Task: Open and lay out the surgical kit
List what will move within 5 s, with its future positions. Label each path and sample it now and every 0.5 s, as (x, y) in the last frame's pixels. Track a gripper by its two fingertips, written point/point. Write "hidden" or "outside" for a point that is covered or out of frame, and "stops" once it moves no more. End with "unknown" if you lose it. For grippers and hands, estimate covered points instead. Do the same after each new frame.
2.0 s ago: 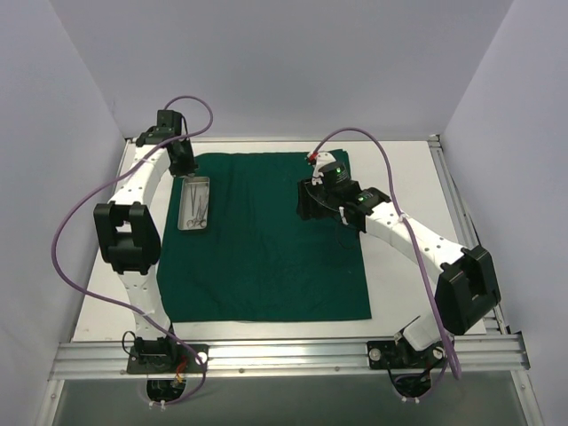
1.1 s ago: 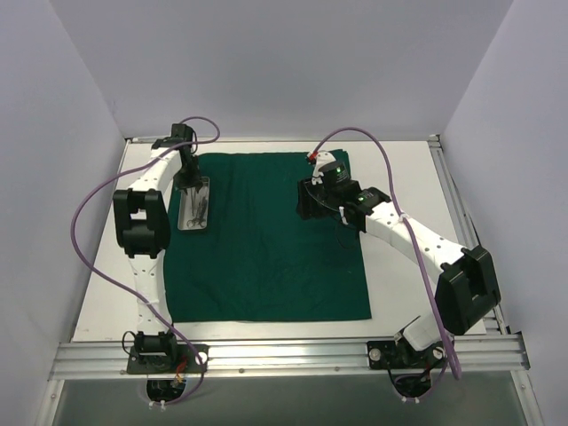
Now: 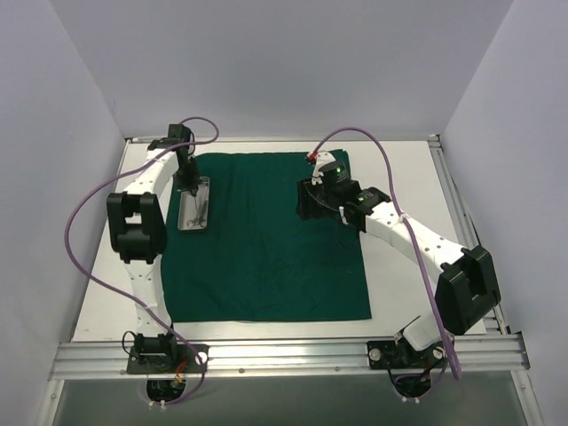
steel tweezers: (194, 192) (238, 186) (259, 192) (261, 192) (279, 183) (281, 184) (275, 193) (265, 201) (263, 203) (273, 208) (295, 200)
robot's left gripper: (195, 195)/(195, 195) (233, 183)/(233, 183) (262, 193)/(262, 193) (265, 197)/(265, 197) (255, 203)/(269, 192) (250, 190)/(263, 182) (259, 186)/(270, 182) (273, 186)/(273, 186) (268, 190)/(269, 190) (266, 193)/(271, 190) (210, 180)/(225, 168)
robot's right gripper: (298, 211)/(310, 208) (274, 214)/(287, 209) (254, 222)/(268, 214) (259, 216)/(263, 214) (274, 209)/(275, 208) (288, 205)/(289, 205) (280, 217)/(281, 217) (272, 226)/(274, 224) (264, 222)/(272, 215) (266, 217)/(267, 216) (282, 212)/(282, 212)

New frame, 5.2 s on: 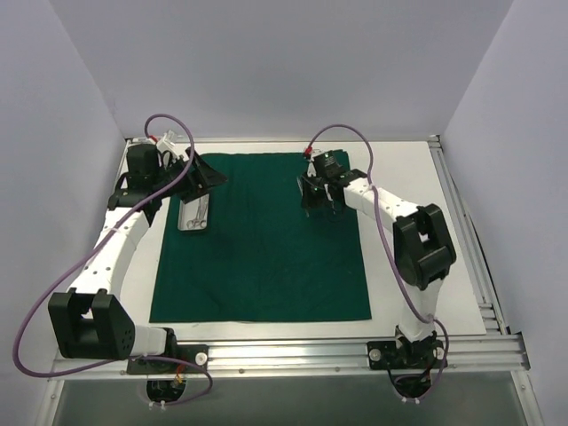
steel tweezers: (304, 197) (314, 198) (319, 198) stops
robot's left gripper: (210, 189)/(226, 178) (212, 193)/(227, 182) (214, 195)/(229, 184) (215, 199)/(230, 188) (202, 189)/(221, 179) (190, 193)/(200, 189) (185, 206)/(197, 203) (186, 209)/(199, 207) (186, 212)/(199, 210) (192, 210)/(193, 210) (191, 210)/(191, 210)
robot's right gripper: (302, 206)/(302, 206) (315, 206)/(315, 206) (322, 204)/(323, 204) (319, 203)/(325, 203) (321, 192)/(329, 192) (330, 184)/(338, 184) (328, 197)/(336, 197) (325, 198)/(334, 198) (317, 200)/(325, 200) (303, 203)/(312, 202) (301, 201)/(309, 200)

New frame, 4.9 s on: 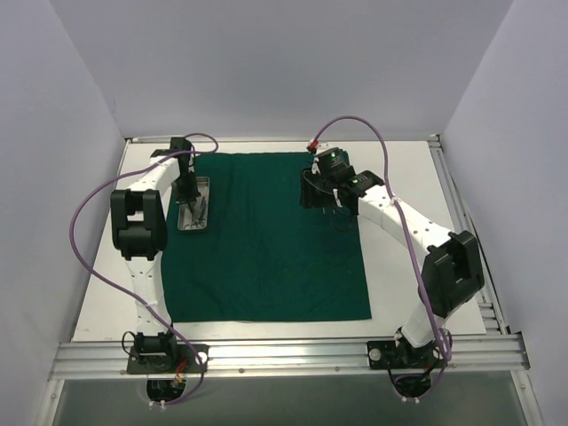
steel surgical scissors: (201, 210) (201, 210) (201, 210) (201, 210) (201, 210) (200, 210) (195, 210) (191, 210) (191, 204) (200, 197) (213, 194)
robot's left gripper: (192, 210)/(192, 210) (187, 202)/(187, 202) (192, 206)/(194, 205) (197, 211)/(206, 209) (193, 214)/(205, 212) (192, 215)/(203, 214) (195, 216)/(198, 215) (190, 216)/(193, 215) (191, 208)/(193, 208) (200, 200)/(202, 199) (211, 197)/(213, 196)
robot's right gripper: (302, 203)/(311, 201) (297, 205)/(306, 204) (285, 197)/(293, 197) (289, 198)/(297, 198) (294, 190)/(302, 191) (293, 189)/(301, 189) (291, 187)/(299, 187) (287, 183)/(295, 183) (287, 184)/(295, 184) (286, 184)/(294, 184) (277, 185)/(285, 186)

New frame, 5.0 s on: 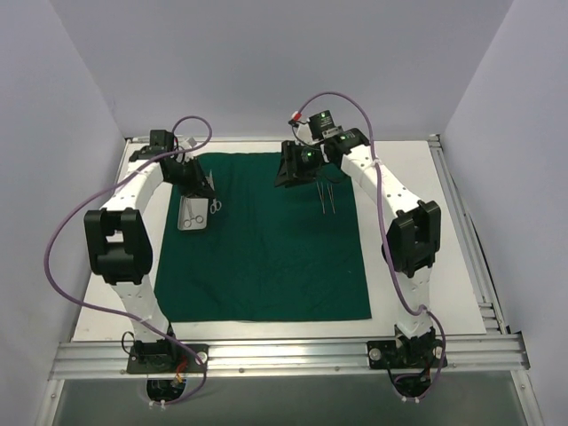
steel surgical scissors: (214, 193) (244, 191) (257, 191) (257, 187) (278, 188) (301, 194) (311, 197) stops
robot's left gripper: (213, 197)/(215, 196) (250, 197)/(251, 197) (257, 195)/(258, 194) (250, 197)/(254, 193) (206, 202)/(217, 198) (202, 212)/(214, 207) (202, 206)/(214, 202) (200, 208)/(212, 203) (195, 206)/(210, 200) (192, 207)/(199, 205) (182, 211)/(194, 208)
robot's right gripper: (274, 185)/(282, 186) (249, 191)/(257, 191) (246, 185)/(251, 186) (250, 182)/(251, 182) (283, 178)/(285, 178) (306, 194)/(308, 194) (309, 190)/(310, 190) (307, 192)/(309, 191) (304, 191)/(310, 191) (302, 184)/(309, 184) (303, 171)/(310, 171)

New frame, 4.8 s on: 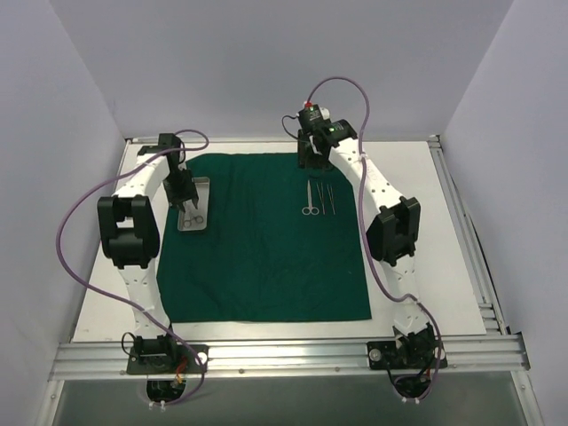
ring-handled steel clamp: (192, 211) (192, 211) (192, 211) (192, 208) (192, 200) (213, 208) (229, 217) (229, 217) (229, 217) (229, 217) (232, 213)
robot's left gripper: (184, 212)/(197, 208) (184, 213)/(195, 210) (189, 213)/(194, 212) (191, 212)/(193, 212) (188, 200)/(191, 200) (208, 188)/(208, 188) (220, 200)/(229, 198) (228, 206)/(238, 206) (222, 212)/(232, 212) (227, 219)/(229, 219) (230, 211)/(230, 211)
robot's right gripper: (302, 167)/(310, 167) (305, 176)/(313, 175) (307, 177)/(315, 177) (308, 175)/(315, 175) (305, 175)/(312, 175) (273, 181)/(281, 181) (266, 172)/(275, 173) (304, 168)/(313, 171) (315, 172)/(325, 176) stops

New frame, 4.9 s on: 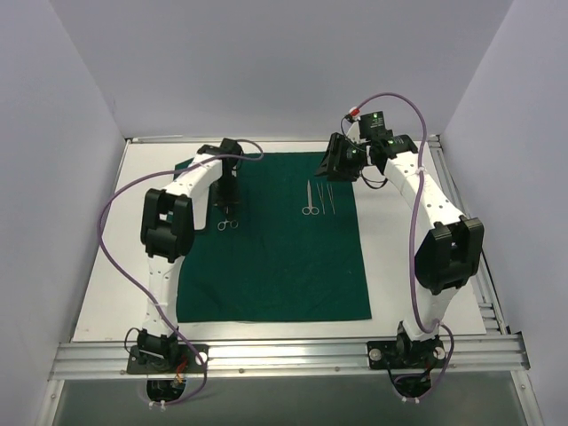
ring-handled steel clamp: (227, 214) (261, 203) (278, 202) (288, 197) (292, 199) stops
robot's left gripper: (229, 215)/(229, 215) (262, 192)/(262, 192) (279, 207)/(279, 207) (292, 185)/(292, 185) (292, 198)/(292, 198) (291, 201)/(292, 201) (286, 203)/(293, 199) (241, 182)/(251, 180) (196, 198)/(203, 196) (189, 216)/(195, 214) (190, 218)/(193, 217)
robot's right gripper: (317, 174)/(326, 177) (320, 177)/(329, 180) (327, 180)/(337, 183) (330, 181)/(340, 184) (332, 181)/(342, 184) (333, 181)/(343, 184) (333, 180)/(343, 184) (331, 183)/(341, 187) (320, 175)/(330, 178) stops

